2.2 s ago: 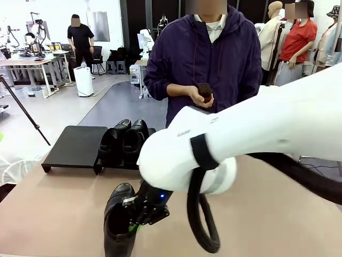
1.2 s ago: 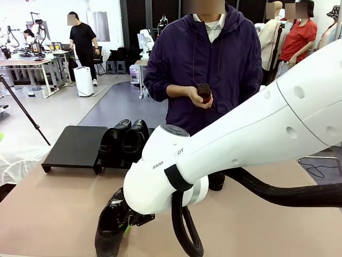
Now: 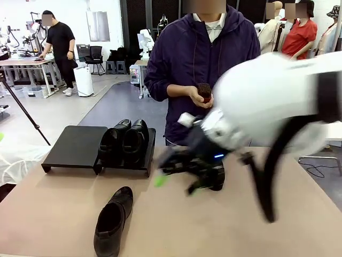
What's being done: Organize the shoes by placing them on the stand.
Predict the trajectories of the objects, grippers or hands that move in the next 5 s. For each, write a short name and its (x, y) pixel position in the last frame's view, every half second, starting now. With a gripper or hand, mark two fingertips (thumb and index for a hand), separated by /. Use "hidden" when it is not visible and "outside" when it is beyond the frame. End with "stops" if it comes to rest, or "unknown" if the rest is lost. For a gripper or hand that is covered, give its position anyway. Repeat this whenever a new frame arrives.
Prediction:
brown shoe brush: (205, 93) (197, 105) (190, 117) (182, 128) (168, 137) (167, 140) (169, 140) stops
hand on the left: (204, 101)/(212, 102) (196, 114)/(204, 114) (189, 127)/(196, 126) (182, 140)/(188, 138) (167, 145)/(174, 143) (161, 147)/(171, 147) (164, 147)/(174, 147) stops
robot's left gripper: outside outside outside outside outside (63, 171)/(33, 172) (120, 201)/(90, 197) (150, 215)/(120, 214) (146, 216)/(119, 214) (141, 223)/(114, 220) (137, 226)/(120, 225)
robot's right gripper: (188, 195)/(159, 183) (309, 168)/(285, 151) (332, 164)/(308, 144) stops

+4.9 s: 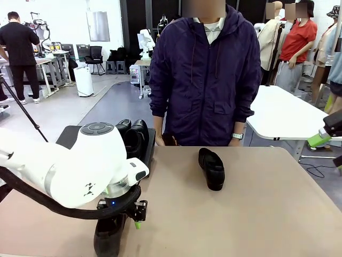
black leather shoe: (113, 223) (114, 222) (92, 212) (60, 188) (1, 128) hidden hidden (28, 124) (42, 120) (45, 125) (57, 134)
hand on the right: (228, 149)/(231, 157) (227, 149)/(230, 156) (227, 149)/(231, 156) (228, 148)/(231, 155) (226, 124)/(230, 126) (219, 33)/(221, 21) (223, 18)/(227, 9) (228, 6)/(231, 0) (234, 9)/(235, 1) (231, 12)/(233, 5) (215, 25)/(213, 20)
robot's left gripper: (139, 226)/(119, 224) (130, 225)/(124, 225) (125, 217)/(123, 217) (64, 196)/(62, 196) outside outside outside (40, 121)/(39, 120) (50, 121)/(48, 121) (52, 126)/(51, 126) (63, 134)/(62, 134)

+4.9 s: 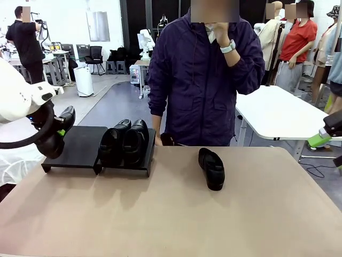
black leather shoe: (55, 133) (63, 137) (63, 141) stops
hand on the left: (162, 147)/(171, 148) (162, 147)/(171, 148) (163, 147)/(168, 152) (168, 147)/(166, 154) stops
hand on the right: (211, 28)/(207, 24) (231, 15)/(234, 6) (229, 145)/(233, 152) (225, 147)/(229, 155) (228, 149)/(231, 156) stops
robot's left gripper: (62, 133)/(61, 133) (69, 137)/(68, 137) (68, 138)/(64, 138) (74, 133)/(60, 131) (47, 134)/(35, 131) outside outside stops
robot's right gripper: (334, 165)/(310, 144) (334, 165)/(310, 144) (334, 165)/(310, 144) (334, 165)/(310, 144) (333, 165)/(310, 145) (333, 165)/(310, 145) (334, 165)/(310, 145) (334, 165)/(310, 145) (323, 166)/(297, 149) (238, 163)/(211, 160) (220, 159)/(194, 156)

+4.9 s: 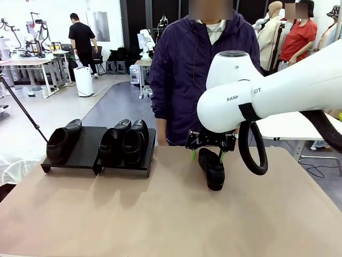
black leather shoe: (212, 169) (212, 169) (212, 169) (212, 169) (212, 169) (212, 169) (215, 168) (225, 162) (218, 179) (196, 212) (177, 208)
robot's right gripper: (220, 159)/(194, 156) (220, 158)/(195, 155) (217, 160)/(195, 156) (214, 165)/(193, 161) (213, 168)/(194, 165) (208, 169)/(199, 168) (206, 168)/(205, 168) (221, 157)/(219, 157) (207, 176)/(206, 176) (185, 207)/(183, 207) (165, 207)/(164, 207)

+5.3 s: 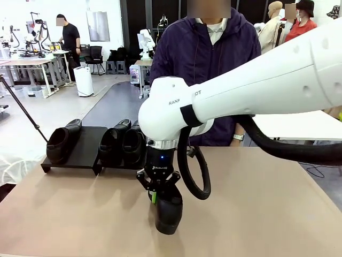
black leather shoe: (166, 205) (160, 206) (159, 206) (159, 209) (158, 214) stops
robot's left gripper: outside outside outside outside outside outside outside outside outside outside (28, 144)/(15, 142)
robot's right gripper: (157, 201)/(155, 201) (150, 205)/(149, 205) (149, 205)/(148, 205) (150, 208)/(146, 208) (154, 207)/(136, 204) (206, 173)/(175, 170) (303, 161)/(277, 157) (331, 171)/(305, 163) (331, 174)/(305, 167) stops

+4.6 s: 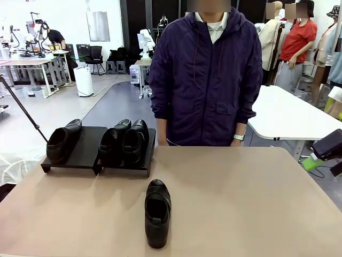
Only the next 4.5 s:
robot's left gripper: outside (54, 145)/(37, 143) (138, 172)/(113, 172) (147, 176)/(121, 176) (147, 182)/(120, 183) (148, 208)/(118, 212) (148, 205)/(121, 210) (153, 209)/(126, 213) (150, 211)/(136, 213) (145, 212)/(143, 212)

